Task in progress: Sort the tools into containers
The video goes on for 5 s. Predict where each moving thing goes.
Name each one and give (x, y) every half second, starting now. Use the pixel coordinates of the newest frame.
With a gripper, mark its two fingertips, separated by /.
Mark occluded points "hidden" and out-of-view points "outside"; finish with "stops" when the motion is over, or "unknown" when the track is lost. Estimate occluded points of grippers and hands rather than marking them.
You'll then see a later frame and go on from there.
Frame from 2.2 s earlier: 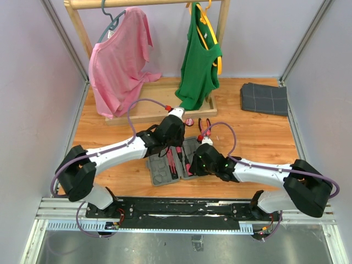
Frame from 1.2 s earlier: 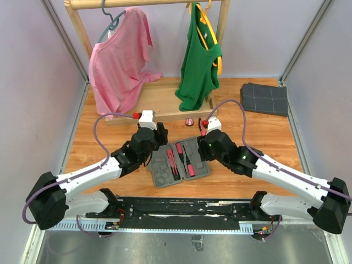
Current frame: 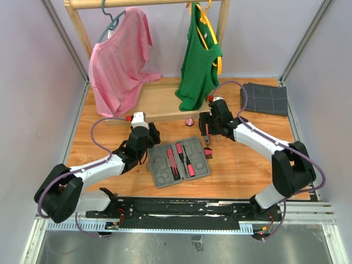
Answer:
pink-handled pliers: (205, 131) (205, 131) (205, 131) (208, 132) (214, 134) (219, 137) (219, 138) (219, 139) (215, 136) (207, 134) (200, 133)
robot's left gripper: (148, 133)/(158, 131) (149, 133)/(159, 132) (150, 133)/(159, 132) (150, 133)/(159, 131) (149, 132)/(159, 131) (155, 131)/(165, 131) (175, 132)/(185, 136) (180, 133)/(190, 138) (178, 130)/(191, 138) (182, 133)/(194, 144) (188, 140)/(198, 151)
robot's right gripper: (203, 131)/(218, 129) (201, 127)/(214, 126) (199, 130)/(211, 129) (200, 129)/(210, 128) (210, 130)/(221, 129) (216, 132)/(227, 132) (217, 133)/(228, 133) (214, 136)/(225, 137) (211, 133)/(221, 133) (207, 130)/(217, 130) (199, 127)/(207, 128)

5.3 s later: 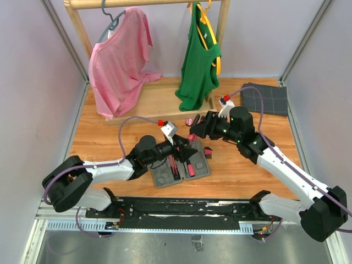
pink-handled pliers: (195, 131) (192, 133) (190, 134) (202, 144) (215, 155) (215, 156) (215, 156) (214, 156) (214, 155) (214, 153) (214, 150)
robot's left gripper: (190, 142)/(197, 150) (192, 142)/(194, 145) (191, 141)/(194, 144) (191, 144)/(191, 144) (193, 141)/(193, 141) (190, 137)/(192, 140) (189, 136)/(192, 139) (188, 136)/(192, 139) (188, 136)/(192, 139) (187, 135)/(195, 141) (188, 137)/(198, 145)
robot's right gripper: (191, 129)/(199, 130) (185, 133)/(193, 133) (187, 133)/(195, 132) (198, 132)/(209, 128) (210, 132)/(224, 130) (215, 139)/(231, 142) (216, 143)/(231, 152) (214, 147)/(227, 156) (211, 146)/(221, 153) (214, 148)/(220, 153) (214, 143)/(220, 148)

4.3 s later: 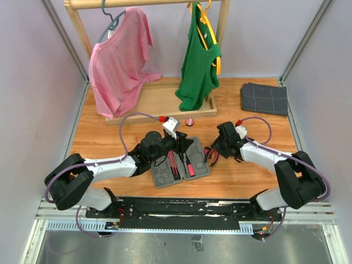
pink-handled pliers: (213, 153) (214, 151) (213, 146) (206, 143) (199, 140) (198, 140) (198, 140) (198, 140) (197, 142) (202, 145) (207, 150)
robot's left gripper: (187, 135)/(194, 140) (188, 137)/(197, 144) (190, 139)/(199, 147) (192, 141)/(202, 150) (194, 143)/(201, 149) (196, 145)/(198, 147) (196, 146)/(198, 147) (195, 146)/(197, 148) (194, 147)/(196, 149) (193, 140)/(200, 147) (176, 130)/(185, 132)
robot's right gripper: (213, 147)/(219, 152) (215, 146)/(222, 151) (213, 137)/(219, 141) (205, 134)/(211, 137) (197, 133)/(203, 135) (197, 132)/(206, 133) (200, 125)/(211, 129) (196, 126)/(203, 127) (198, 127)/(201, 128) (204, 131)/(208, 131) (209, 134)/(213, 134)

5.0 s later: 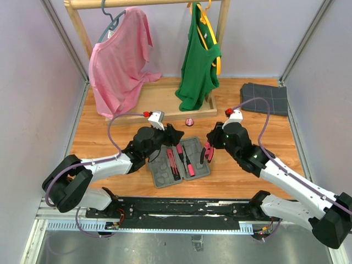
pink-handled pliers: (207, 150) (201, 150) (197, 152) (198, 155) (198, 158) stops
robot's left gripper: (174, 129)/(183, 132) (158, 131)/(167, 129) (158, 132)/(167, 130) (158, 132)/(167, 130) (158, 132)/(168, 130) (158, 132)/(168, 130) (158, 132)/(168, 130) (158, 132)/(168, 130) (160, 132)/(169, 131) (184, 137)/(190, 138) (194, 142)/(198, 144)
robot's right gripper: (209, 134)/(213, 134) (198, 136)/(203, 135) (193, 140)/(197, 138) (193, 143)/(197, 142) (193, 147)/(197, 145) (191, 147)/(196, 146) (191, 147)/(195, 146) (191, 148)/(198, 146) (194, 147)/(200, 145) (202, 156)/(206, 155) (202, 160)/(205, 159)

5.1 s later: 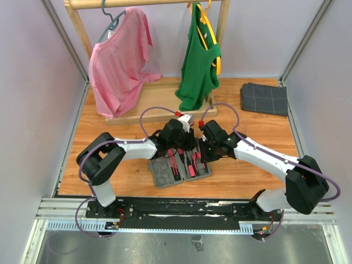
robot's left gripper: (194, 143)/(198, 145) (194, 144)/(198, 145) (195, 147)/(198, 148) (195, 147)/(198, 148) (195, 147)/(198, 148) (196, 147)/(198, 148) (196, 147)/(198, 148) (195, 146)/(198, 147) (192, 146)/(196, 147) (182, 136)/(189, 137) (170, 131)/(178, 132)
robot's right gripper: (202, 161)/(205, 160) (202, 162)/(205, 161) (202, 163)/(204, 162) (203, 163)/(205, 163) (204, 164)/(206, 163) (205, 165)/(206, 164) (205, 166)/(206, 166) (204, 163)/(206, 162) (210, 156)/(217, 155) (211, 157)/(220, 156) (204, 156)/(216, 153)

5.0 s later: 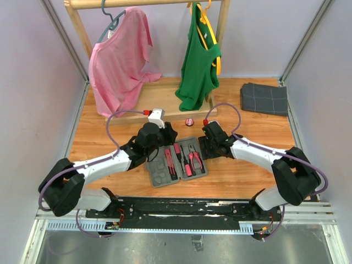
hex key set in pink holder: hidden (208, 153) (208, 153) (214, 155) (219, 156) (222, 158) (224, 159) stops
robot's left gripper: (169, 131)/(177, 132) (153, 146)/(161, 146) (149, 153)/(158, 152) (139, 159)/(151, 156) (139, 159)/(151, 155) (145, 161)/(156, 158) (153, 160)/(163, 159) (146, 153)/(158, 151) (139, 151)/(151, 148) (136, 151)/(147, 147) (133, 149)/(145, 146)
robot's right gripper: (203, 156)/(216, 153) (201, 153)/(213, 151) (202, 152)/(213, 151) (205, 151)/(212, 150) (217, 154)/(223, 154) (221, 155)/(227, 155) (221, 156)/(227, 156) (220, 156)/(229, 157) (219, 153)/(231, 152) (207, 139)/(218, 137) (191, 127)/(202, 124)

